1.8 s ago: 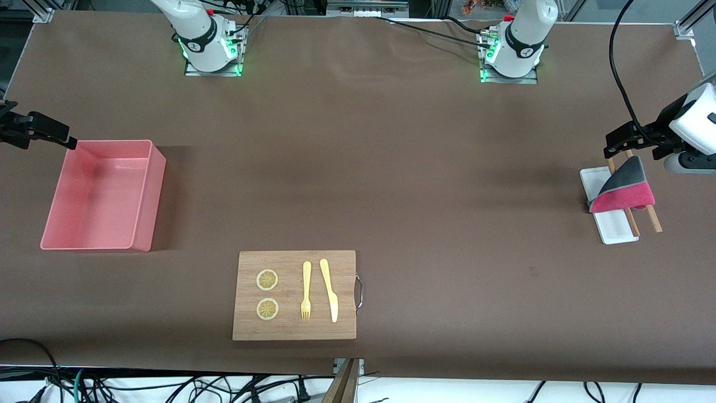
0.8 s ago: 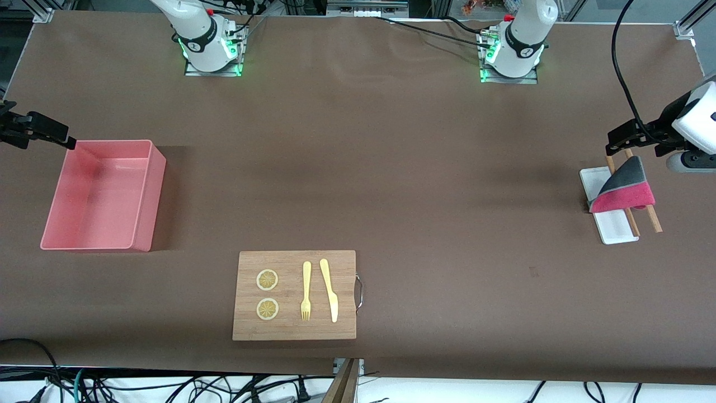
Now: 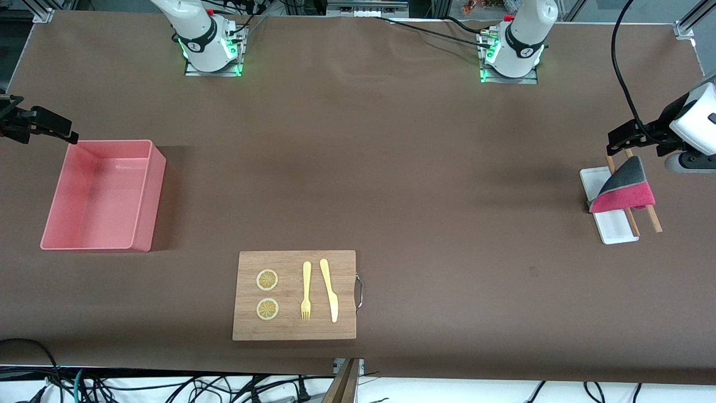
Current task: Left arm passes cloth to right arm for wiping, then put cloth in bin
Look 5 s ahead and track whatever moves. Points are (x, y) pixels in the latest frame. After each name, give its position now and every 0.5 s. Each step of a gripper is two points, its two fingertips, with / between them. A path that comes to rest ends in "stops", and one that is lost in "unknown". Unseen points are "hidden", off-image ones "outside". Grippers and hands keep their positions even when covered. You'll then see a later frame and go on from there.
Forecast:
robot's left gripper: (610, 151)/(656, 151) (613, 149)/(658, 149) (628, 166)/(671, 161) (646, 175)/(684, 171) (641, 175)/(674, 171) (630, 177)/(659, 174) (628, 180)/(647, 178) (631, 180)/(645, 179) (636, 179)/(647, 179) (634, 177)/(649, 176) (639, 175)/(642, 175)

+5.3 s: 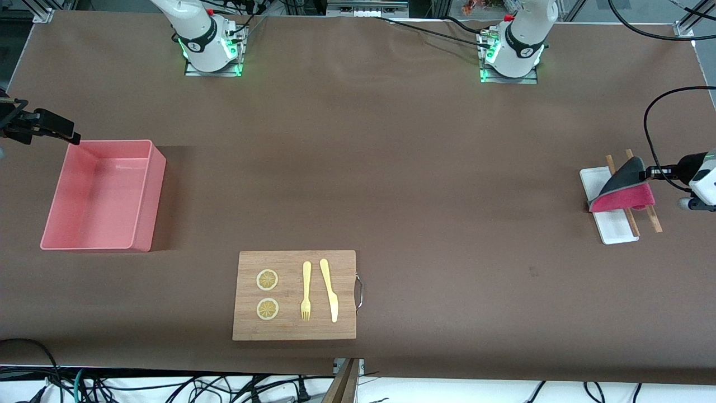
pink and grey cloth: (623, 189) (625, 185) (565, 181) (449, 176) (358, 175) (321, 157) (292, 166) (305, 166) (304, 165) (310, 166) (310, 168)
robot's left gripper: (643, 175)/(644, 175) (667, 167)/(668, 167) (602, 160)/(603, 160) (463, 147)/(463, 147) (355, 138)/(355, 138) (301, 117)/(301, 116) (293, 124)/(293, 124) stops
robot's right gripper: (32, 140)/(76, 140) (32, 140)/(77, 141) (36, 141)/(80, 141) (67, 152)/(109, 150) (136, 175)/(166, 183) (186, 193)/(210, 207) (215, 184)/(232, 206) (237, 173)/(248, 204) (271, 163)/(280, 198) (287, 173)/(290, 186) (291, 179)/(292, 180)

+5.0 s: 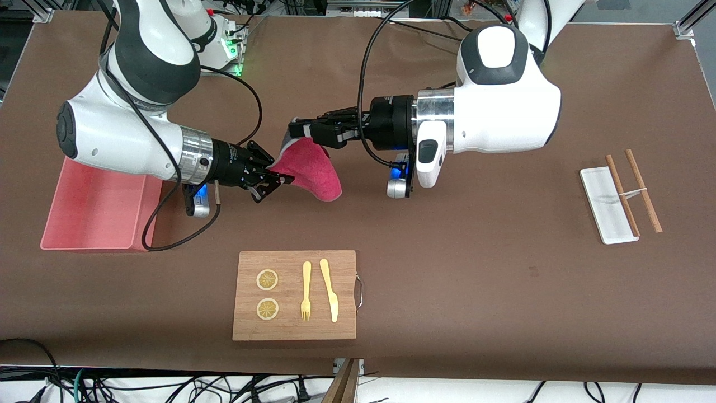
pink and grey cloth: (310, 167) (306, 193) (326, 196) (320, 195) (311, 193) (274, 196) (226, 198) (215, 202) hidden hidden (305, 180)
robot's left gripper: (290, 128)/(292, 126) (360, 172)/(370, 154) (505, 163)/(519, 147) (526, 134)/(566, 122) (549, 139)/(593, 127) (602, 146)/(645, 140) (606, 153)/(649, 146) (605, 146)/(649, 144) (615, 151)/(658, 148) stops
robot's right gripper: (291, 179)/(292, 180) (293, 179)/(293, 180) (307, 177)/(308, 178) (325, 172)/(325, 173) (292, 181)/(292, 181) (230, 186)/(231, 187) (181, 187)/(182, 187) (179, 187)/(179, 187) (239, 177)/(240, 177) (287, 171)/(288, 172) (325, 158)/(325, 158)

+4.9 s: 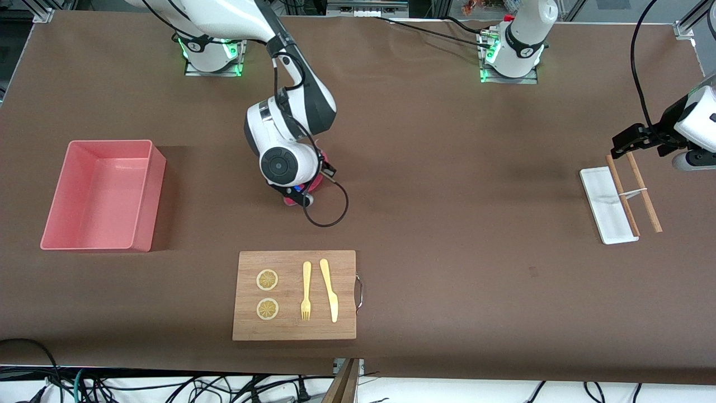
pink and grey cloth: (304, 181) (305, 176) (266, 181) (230, 184) (202, 185) (165, 183) (108, 174) (87, 178) (110, 194) (117, 199) (120, 198)
robot's right gripper: (319, 161)/(320, 161) (304, 162)/(305, 162) (245, 184)/(245, 184) (198, 192)/(199, 192) (180, 185)/(181, 185) (126, 156)/(126, 156) (35, 134)/(36, 134) (50, 164)/(51, 164) (80, 180)/(81, 180) (106, 194)/(109, 194) (69, 188)/(96, 186)

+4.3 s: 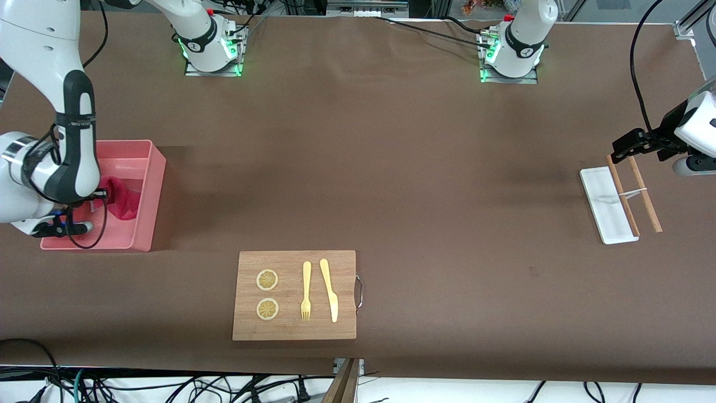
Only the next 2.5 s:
robot's right gripper: (101, 192)/(101, 192) (87, 196)/(105, 195) (44, 172)/(81, 166) outside/(33, 140) (6, 131)/(58, 127) (22, 121)/(71, 121)

